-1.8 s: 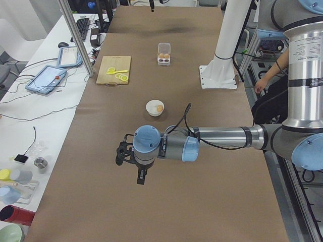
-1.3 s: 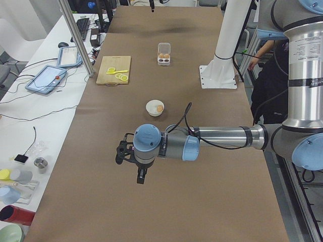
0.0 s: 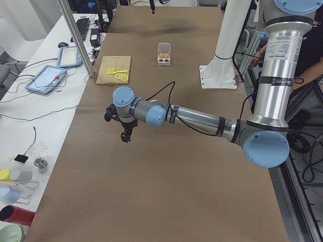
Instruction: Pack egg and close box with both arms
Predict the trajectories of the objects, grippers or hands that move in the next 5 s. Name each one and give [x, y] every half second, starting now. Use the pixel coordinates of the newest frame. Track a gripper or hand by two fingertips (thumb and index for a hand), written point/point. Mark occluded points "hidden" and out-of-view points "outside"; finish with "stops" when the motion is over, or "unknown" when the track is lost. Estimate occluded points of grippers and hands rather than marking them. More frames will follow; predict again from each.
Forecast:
human hand on the left: [255, 65]/[251, 67] [258, 75]/[254, 77] [261, 86]/[257, 88] [262, 87]/[257, 89] [260, 79]/[255, 81] [258, 71]/[253, 73] [259, 66]/[255, 69] [260, 61]/[256, 64] [261, 56]/[257, 59] [260, 73]/[255, 74] [260, 81]/[255, 83]
human hand on the right: outside outside outside [295, 126]/[295, 130] [289, 114]/[290, 119] [283, 103]/[284, 108] [282, 99]/[283, 104] [281, 95]/[281, 100] [280, 92]/[280, 97] [288, 106]/[288, 112] [291, 116]/[291, 121]
robot's left gripper: [129, 140]/[135, 127] [134, 117]/[142, 106] [146, 107]/[153, 98] [152, 108]/[159, 100] [155, 110]/[162, 102] [158, 112]/[164, 105] [158, 111]/[164, 105] [157, 110]/[163, 104] [156, 112]/[162, 106] stops

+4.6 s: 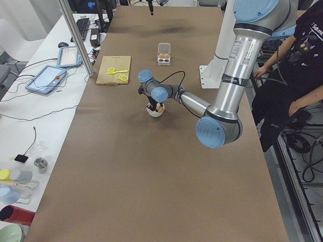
brown egg: [159, 108] [159, 108] [159, 108] [158, 108] [152, 95] hidden hidden hidden hidden hidden [166, 52]
human hand on the left: [259, 77]/[254, 79] [260, 83]/[255, 85] [261, 88]/[256, 90] [262, 94]/[257, 96] [264, 94]/[259, 97] [266, 93]/[261, 96] [267, 91]/[263, 94] [269, 89]/[264, 92] [271, 82]/[267, 85] [270, 74]/[265, 76] [268, 65]/[264, 68]
human hand on the right: [290, 110]/[290, 116] [292, 117]/[292, 122] [294, 124]/[294, 129] [296, 131]/[296, 135] [293, 131]/[293, 135] [295, 126]/[295, 131] [301, 117]/[299, 122] [316, 65]/[307, 64] [302, 49]/[294, 49] [298, 40]/[289, 43] [294, 32]/[286, 37]
robot's left gripper: [157, 112]/[162, 107] [156, 113]/[162, 108] [157, 113]/[161, 108] [155, 112]/[160, 107] [149, 102]/[153, 97] [143, 83]/[147, 78] [141, 72]/[144, 67] [149, 61]/[152, 56] [159, 53]/[162, 48] [165, 53]/[167, 48] [166, 54]/[168, 49]

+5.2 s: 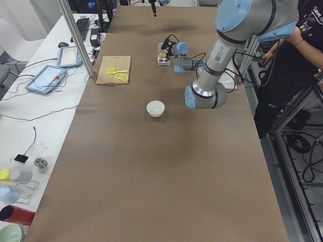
brown egg: [166, 52] [165, 52] [163, 52] [162, 53] [160, 53] [160, 54] [160, 54] [160, 55] [160, 57] stops
robot's left gripper: [166, 55]/[169, 50] [167, 57]/[170, 52] [167, 57]/[169, 52] [161, 56]/[163, 51] [158, 56]/[161, 51] [159, 58]/[162, 53] [160, 58]/[162, 53] [160, 60]/[164, 50] [158, 62]/[163, 52] [145, 67]/[150, 57] [127, 78]/[133, 66]
robot's right gripper: [155, 17]/[154, 13] [154, 16]/[153, 13] [154, 16]/[153, 12] [154, 16]/[153, 12] [154, 16]/[152, 12] [154, 16]/[152, 12] [154, 16]/[152, 12] [154, 16]/[152, 12] [151, 15]/[149, 11] [147, 17]/[145, 13] [150, 21]/[147, 19]

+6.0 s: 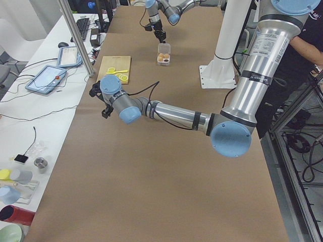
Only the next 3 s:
robot's left gripper: [109, 115]/[118, 103] [109, 120]/[119, 108] [110, 122]/[120, 110] [108, 126]/[118, 113] [110, 150]/[119, 135] [113, 171]/[121, 154] [113, 174]/[121, 157]
robot's right gripper: [164, 44]/[161, 43] [165, 47]/[162, 47] [167, 50]/[163, 49] [158, 40]/[153, 38] [149, 23]/[146, 19] [148, 12]/[145, 8] [147, 8]/[146, 3]

